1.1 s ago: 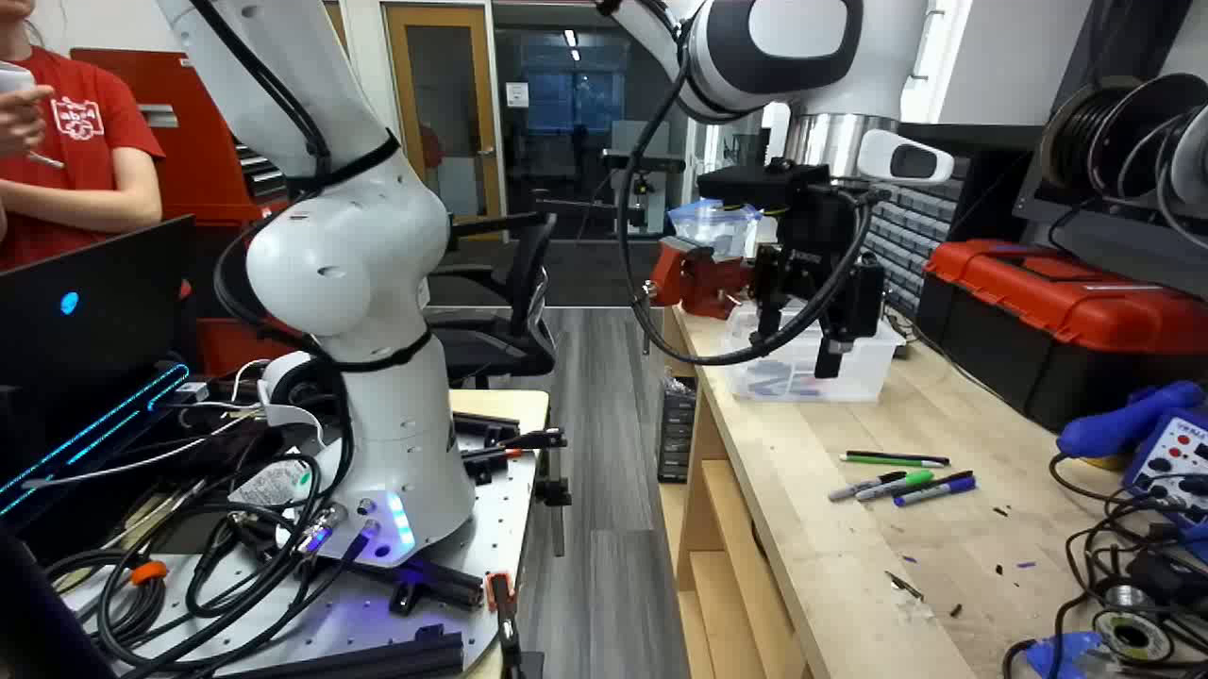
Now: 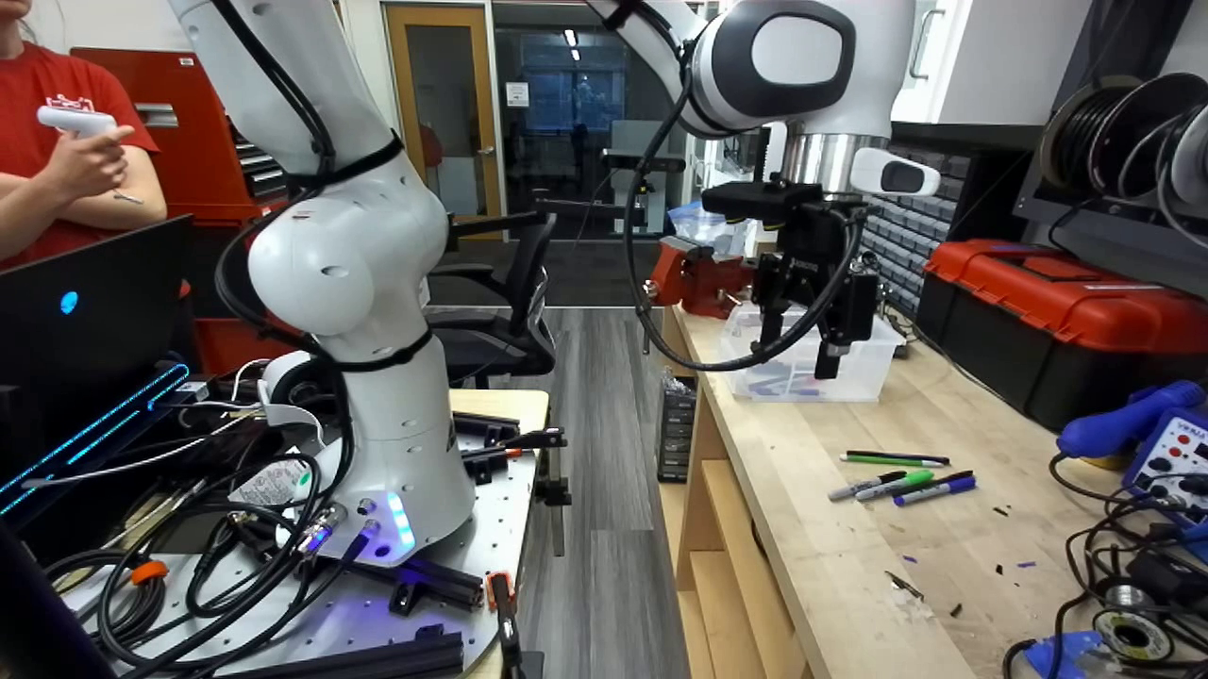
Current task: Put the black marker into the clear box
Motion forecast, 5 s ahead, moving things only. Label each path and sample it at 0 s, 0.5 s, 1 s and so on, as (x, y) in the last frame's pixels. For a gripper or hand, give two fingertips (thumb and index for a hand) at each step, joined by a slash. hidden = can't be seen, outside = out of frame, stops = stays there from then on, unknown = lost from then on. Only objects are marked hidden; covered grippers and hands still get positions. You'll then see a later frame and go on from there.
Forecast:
black marker with gray barrel: (866, 485) (866, 485) (866, 485) (866, 485) (866, 485) (866, 485) (866, 485) (866, 485) (866, 485) (869, 468) (874, 441)
green marker with gray barrel: (895, 485) (895, 485) (895, 485) (895, 485) (895, 485) (895, 485) (895, 485) (895, 485) (895, 485) (925, 509) (976, 549)
blue marker: (934, 492) (934, 492) (934, 492) (934, 492) (934, 492) (934, 492) (934, 492) (934, 492) (934, 492) (958, 506) (997, 528)
thin black pen: (932, 483) (932, 483) (932, 483) (932, 483) (932, 483) (932, 483) (932, 483) (932, 483) (932, 483) (947, 493) (972, 509)
hand on the right: (102, 121)/(132, 130) (139, 144)/(171, 149) (147, 145)/(179, 151) (92, 126)/(126, 137) (92, 146)/(129, 159) (96, 170)/(135, 183) (91, 189)/(130, 202) (78, 197)/(116, 214) (63, 185)/(102, 203) (55, 147)/(94, 163) (51, 96)/(91, 111)
gripper: (824, 377)/(772, 349) (847, 391)/(794, 365) (873, 413)/(821, 385) (879, 415)/(827, 387) (870, 432)/(820, 402) (870, 455)/(822, 422) (860, 482)/(814, 446) (857, 502)/(815, 462) (847, 511)/(821, 483) (847, 501)/(841, 495) (855, 457)/(849, 452)

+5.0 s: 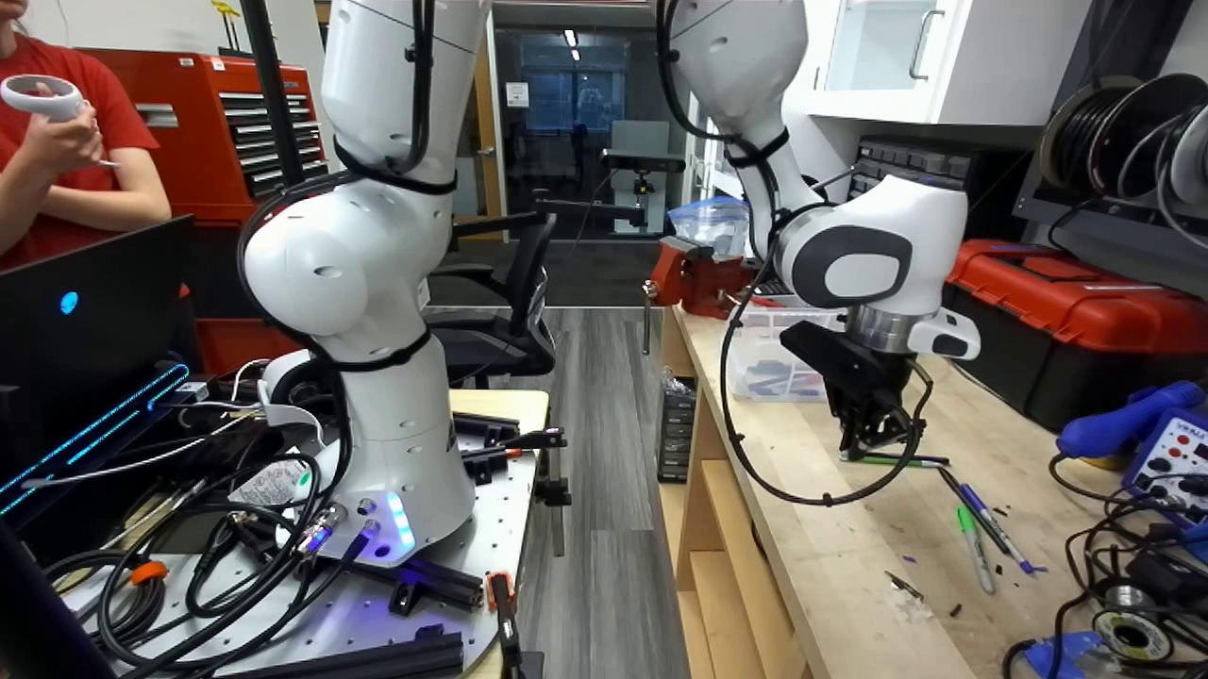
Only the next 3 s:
black marker with gray barrel: (874, 441) (860, 357) (849, 319) (841, 312) (816, 310) (796, 338) (791, 375)
hand on the right: (51, 96)/(91, 111) (111, 77)/(149, 88) (170, 89)/(204, 102) (210, 107)/(241, 121) (219, 114)/(254, 128) (199, 98)/(235, 110) (172, 75)/(206, 83)
hand on the left: outside outside (23, 121)/(0, 123) (50, 124)/(17, 130) (54, 126)/(17, 132) (41, 124)/(9, 130) (26, 121)/(0, 126)
gripper: (855, 457)/(849, 452) (841, 372)/(835, 368) (830, 332)/(824, 328) (825, 324)/(820, 321) (793, 320)/(789, 317) (787, 324)/(774, 310) (820, 311)/(792, 285)

